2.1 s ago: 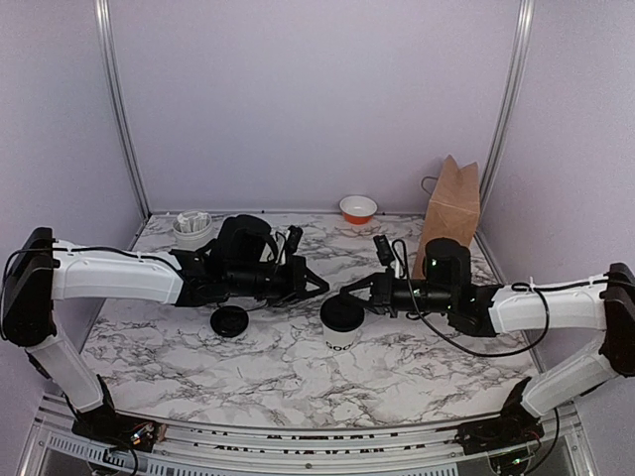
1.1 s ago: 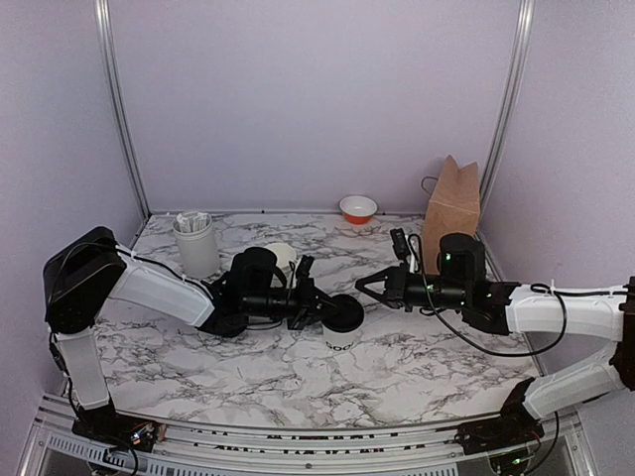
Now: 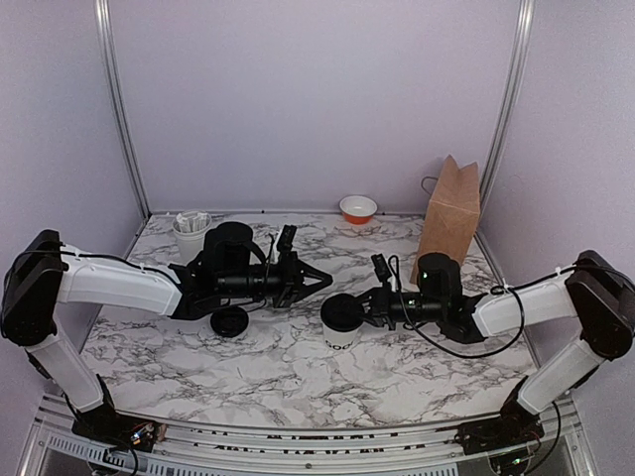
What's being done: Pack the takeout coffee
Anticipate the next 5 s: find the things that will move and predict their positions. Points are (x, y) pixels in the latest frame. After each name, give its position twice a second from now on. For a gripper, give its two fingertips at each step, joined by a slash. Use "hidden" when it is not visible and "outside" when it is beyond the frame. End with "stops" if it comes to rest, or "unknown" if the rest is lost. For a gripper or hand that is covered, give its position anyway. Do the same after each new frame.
robot's left gripper: (330, 280)/(330, 280) (330, 280)/(330, 280) (341, 300)/(341, 300) (345, 308)/(345, 308) (338, 280)/(338, 280) (323, 267)/(323, 267) (319, 266)/(319, 266) (266, 259)/(295, 250) (232, 264)/(270, 256) stops
robot's right gripper: (343, 307)/(343, 307) (345, 283)/(345, 283) (364, 262)/(364, 263) (363, 270)/(363, 270) (361, 272)/(361, 272) (341, 306)/(341, 306) (342, 282)/(346, 284) (331, 286)/(364, 281) (328, 312)/(364, 296) (327, 314)/(359, 297) (328, 315)/(356, 301)

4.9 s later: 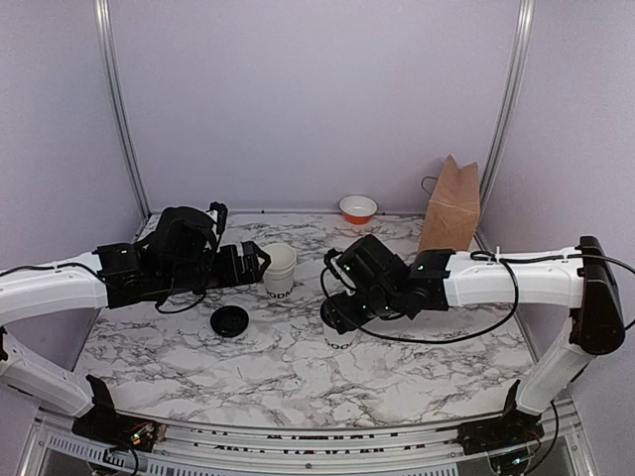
white coffee cup with black lid: (340, 321) (362, 317) (436, 312) (463, 311) stops
brown paper bag: (446, 227) (446, 227) (446, 227) (446, 227) (446, 227) (446, 227) (446, 227) (445, 227) (442, 228) (440, 228) (429, 225)
robot's left gripper: (231, 267)/(269, 259) (231, 267)/(269, 260) (235, 260)/(274, 254) (238, 258)/(276, 252) (234, 261)/(272, 255) (217, 258)/(254, 248) (212, 262)/(249, 249) (207, 251)/(244, 237) (193, 240)/(229, 224) stops
robot's right gripper: (327, 316)/(356, 300) (344, 309)/(372, 297) (431, 298)/(459, 298) (450, 293)/(487, 301) (452, 281)/(491, 291) (462, 211)/(499, 228) (478, 180)/(504, 198) (469, 188)/(482, 199) (469, 187)/(476, 192) (457, 185)/(467, 191) (449, 191)/(450, 191)

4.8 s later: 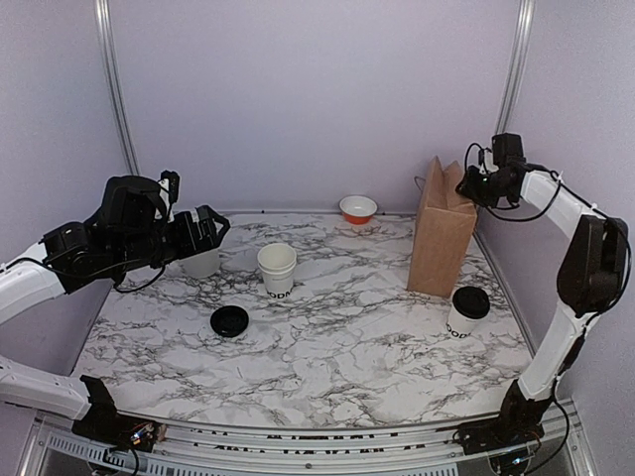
brown paper bag: (440, 229) (414, 218) (388, 223) (364, 228) (365, 237) (369, 243) (370, 247) stops
robot's left gripper: (190, 238)/(227, 224) (190, 237)/(227, 223) (189, 237)/(226, 223) (196, 241)/(233, 228) (219, 234)/(255, 219) (257, 230)/(287, 217) (271, 234)/(297, 226) (255, 194)/(279, 186) (251, 192)/(268, 185) (272, 217)/(289, 210) (282, 231)/(298, 225)
robot's right gripper: (456, 190)/(464, 195) (429, 176)/(429, 177) (416, 172)/(416, 172) (383, 181)/(384, 180) (390, 187)/(390, 187) (385, 199)/(385, 199) (382, 207)/(382, 206) (386, 203)/(386, 203) (398, 205)/(398, 205) stops

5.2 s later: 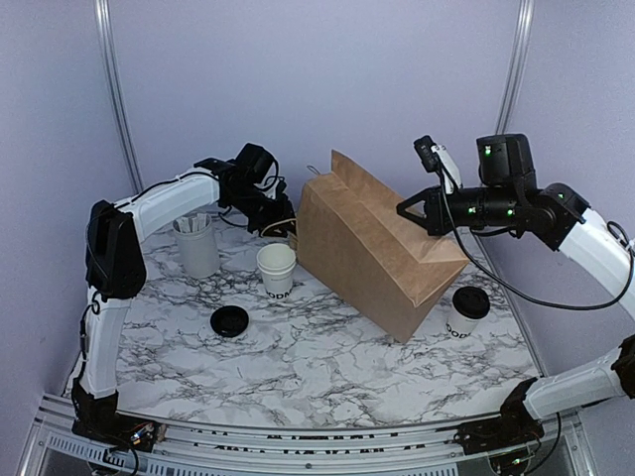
brown paper bag: (374, 247) (376, 267) (388, 263) (395, 255) (391, 226) (363, 224) (357, 246) (354, 259) (346, 263) stops
brown pulp cup carrier: (316, 248) (319, 232) (300, 209) (267, 179) (268, 292) (281, 358) (282, 374) stops
robot's left gripper: (286, 236)/(299, 231) (298, 205)/(298, 204) (267, 169)/(268, 169) (231, 149)/(232, 149) (229, 236)/(229, 235) (258, 325)/(264, 325) (260, 253)/(277, 250) (269, 169)/(288, 151) (287, 172)/(304, 153) (284, 175)/(295, 163) (272, 206)/(282, 196)
robot's right gripper: (398, 210)/(398, 209) (399, 229)/(400, 229) (414, 223)/(414, 223) (416, 220)/(417, 220) (415, 196)/(416, 196) (388, 203)/(389, 203) (378, 245)/(380, 245) (382, 258)/(384, 257) (378, 266)/(380, 266) (376, 277)/(379, 276) (364, 279)/(386, 271)

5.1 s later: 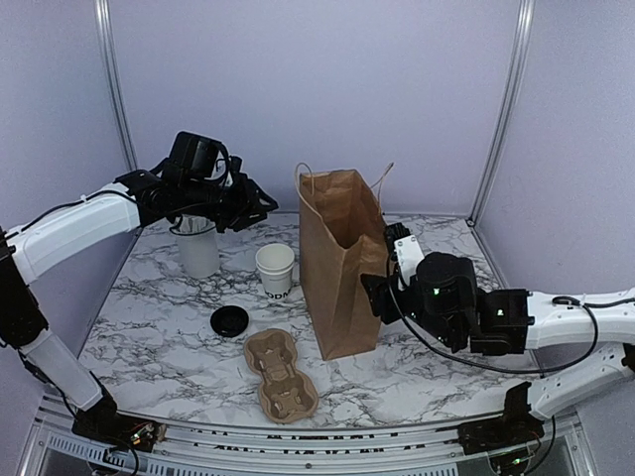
brown pulp cup carrier: (280, 376) (280, 376) (280, 376) (274, 374) (240, 365) (238, 366) (238, 366) (238, 366) (237, 368) (234, 368) (222, 360)
robot's left gripper: (266, 215)/(276, 206) (239, 261)/(250, 254) (220, 321)/(231, 317) (207, 330)/(218, 326) (192, 324)/(205, 319) (178, 303)/(191, 297) (147, 258)/(161, 249) (137, 242)/(152, 232) (138, 244)/(153, 234) (137, 237)/(152, 227) (133, 220)/(148, 209)
robot's right gripper: (363, 278)/(389, 268) (363, 298)/(394, 283) (329, 398)/(352, 375) (293, 427)/(320, 407) (221, 424)/(249, 402) (227, 384)/(252, 353) (222, 376)/(240, 346) (227, 376)/(241, 351) (232, 382)/(243, 362) (230, 379)/(238, 365) (215, 367)/(223, 355)

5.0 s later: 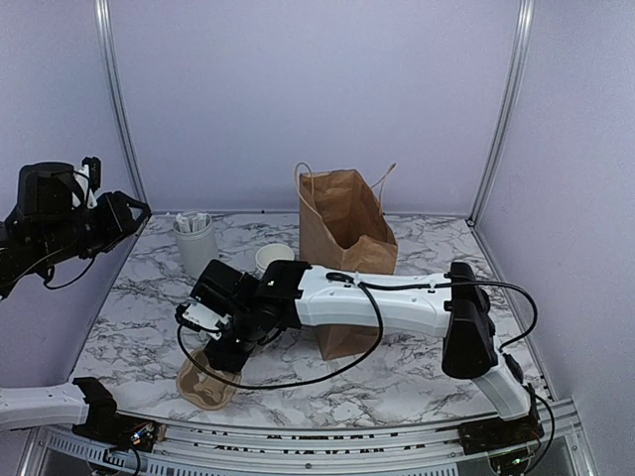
brown paper bag: (344, 261) (344, 261) (344, 261) (344, 261) (345, 261) (349, 271) (353, 297) (344, 303) (334, 299) (336, 295) (338, 289)
brown pulp cup carrier: (221, 359) (200, 301) (288, 185) (364, 119) (396, 113) (398, 132) (403, 180) (411, 225) (403, 256) (392, 274) (386, 282)
robot's left gripper: (133, 220)/(148, 209) (127, 186)/(141, 172) (173, 189)/(187, 176) (256, 175)/(275, 165) (302, 173)/(311, 170) (341, 163)/(341, 163) (360, 198)/(361, 198) (361, 200)/(362, 200) (364, 198)/(364, 198) (376, 196)/(377, 196) (394, 193)/(394, 193)
robot's right gripper: (215, 367)/(223, 355) (192, 308)/(203, 297) (257, 173)/(270, 167) (373, 108)/(385, 107) (393, 113)/(405, 114) (406, 103)/(420, 103) (405, 157)/(416, 152) (399, 221)/(406, 213) (395, 254)/(401, 245) (378, 274)/(386, 264) (380, 279)/(389, 270)

